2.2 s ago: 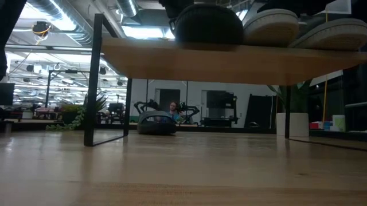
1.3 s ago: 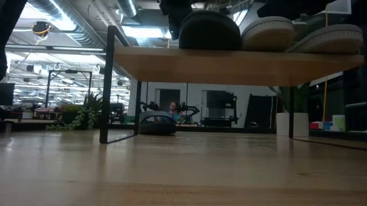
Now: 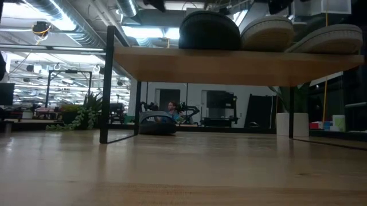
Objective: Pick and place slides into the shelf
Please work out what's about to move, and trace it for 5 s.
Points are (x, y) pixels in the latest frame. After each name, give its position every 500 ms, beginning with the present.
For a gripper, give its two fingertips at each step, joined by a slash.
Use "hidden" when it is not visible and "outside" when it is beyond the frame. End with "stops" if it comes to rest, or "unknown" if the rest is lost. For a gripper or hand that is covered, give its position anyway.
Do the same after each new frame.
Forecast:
robot's left gripper: (165, 13)/(164, 8) (140, 11)/(140, 10) (136, 43)/(136, 43) (140, 54)/(140, 54) (148, 65)/(148, 64) (150, 63)/(149, 61) (150, 70)/(150, 67) (158, 76)/(157, 72) (146, 98)/(146, 94) (149, 103)/(148, 100) (153, 104)/(152, 101)
robot's right gripper: outside outside outside outside outside outside outside outside (234, 1)/(233, 2) stops

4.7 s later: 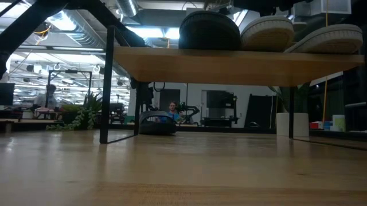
black slide sandal: (157, 123) (157, 123) (157, 123) (157, 123) (157, 123) (157, 123) (157, 123) (157, 115) (157, 95) (156, 75) (155, 56)
robot's left gripper: (150, 104)/(149, 100) (156, 104)/(155, 101) (156, 104)/(155, 100) (151, 109)/(151, 106) (153, 112)/(152, 109) (152, 116)/(152, 112) (149, 117)/(149, 113) (147, 118)/(147, 117) (143, 104)/(143, 104) (152, 67)/(152, 67) (162, 47)/(162, 47)
robot's right gripper: (234, 1)/(233, 2) outside outside outside outside outside outside outside outside outside (234, 0)/(233, 2)

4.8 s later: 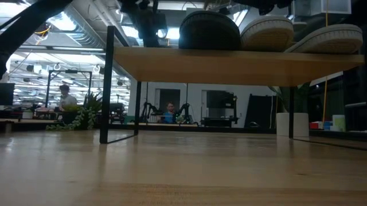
black slide sandal: (156, 63) (154, 45) (153, 27) (145, 14) (134, 9) (134, 8) (139, 11) (143, 15) (147, 18) (147, 21) (148, 22)
robot's left gripper: (159, 50)/(159, 50) (169, 40)/(169, 40) (166, 10)/(166, 10) (133, 2)/(133, 2) outside outside outside outside outside (143, 13)/(143, 13) (143, 18)/(143, 18)
robot's right gripper: outside (234, 1)/(233, 2) (234, 4)/(234, 5) (235, 7)/(235, 8) (236, 6)/(235, 7) (237, 4)/(236, 6) (238, 5)/(237, 7) (238, 6)/(237, 7) (238, 6)/(237, 7) (238, 16)/(237, 17) (236, 13)/(235, 14)

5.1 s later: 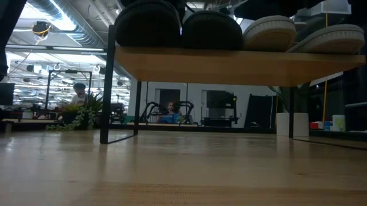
black slide sandal: (148, 22) (149, 21) (148, 24) (150, 27) (156, 29) (160, 31) stops
black slide sandal: (212, 30) (213, 30) (212, 30) (213, 31) (218, 34) (221, 35) stops
wooden shelf with black legs: (234, 73) (235, 73) (234, 73) (235, 74) (241, 75) (244, 76) stops
white slide sandal: (268, 34) (270, 34) (268, 34) (269, 34) (273, 36) stops
white slide sandal: (326, 38) (327, 38) (325, 38) (326, 39) (331, 41) (334, 42) stops
robot's left gripper: (143, 20)/(143, 20) (144, 26)/(144, 26) (144, 27)/(144, 27) (150, 33)/(149, 31) (162, 46)/(158, 38) (163, 51)/(157, 38) (169, 40)/(164, 28) (162, 58)/(159, 50) (159, 37)/(157, 34) (146, 1)/(146, 1) outside
robot's right gripper: (235, 11)/(234, 12) (235, 10)/(234, 12) (235, 10)/(234, 12) (235, 10)/(234, 12) (235, 10)/(234, 12) (235, 10)/(234, 12) (235, 11)/(234, 12) outside/(231, 1) outside outside (259, 3)/(259, 3)

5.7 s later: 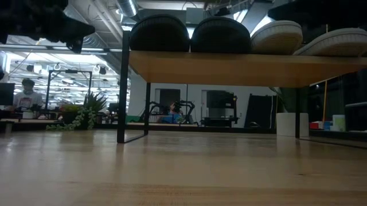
robot's left gripper: (96, 31)/(96, 31) (95, 39)/(95, 39) (99, 45)/(99, 45) (102, 56)/(102, 56) (103, 59)/(103, 59) stops
robot's right gripper: (269, 11)/(269, 12) (281, 14)/(281, 15) (281, 36)/(281, 36) (282, 40)/(281, 40) (286, 29)/(286, 29) (290, 22)/(290, 22) (295, 14)/(295, 14) (302, 15)/(302, 16) (310, 19)/(309, 19) (313, 18)/(313, 19) (316, 24)/(316, 24)

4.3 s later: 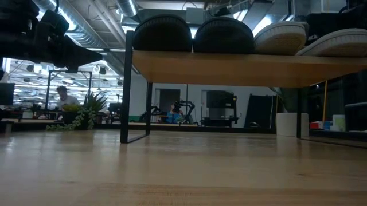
robot's right gripper: (310, 21)/(309, 21) (316, 19)/(315, 19) (317, 21)/(317, 22) (318, 14)/(317, 15) (318, 17)/(317, 17) (319, 14)/(316, 15) (319, 12)/(316, 13) (319, 11)/(316, 12) (319, 7)/(316, 8) (318, 13)/(315, 15) (318, 13)/(315, 14)

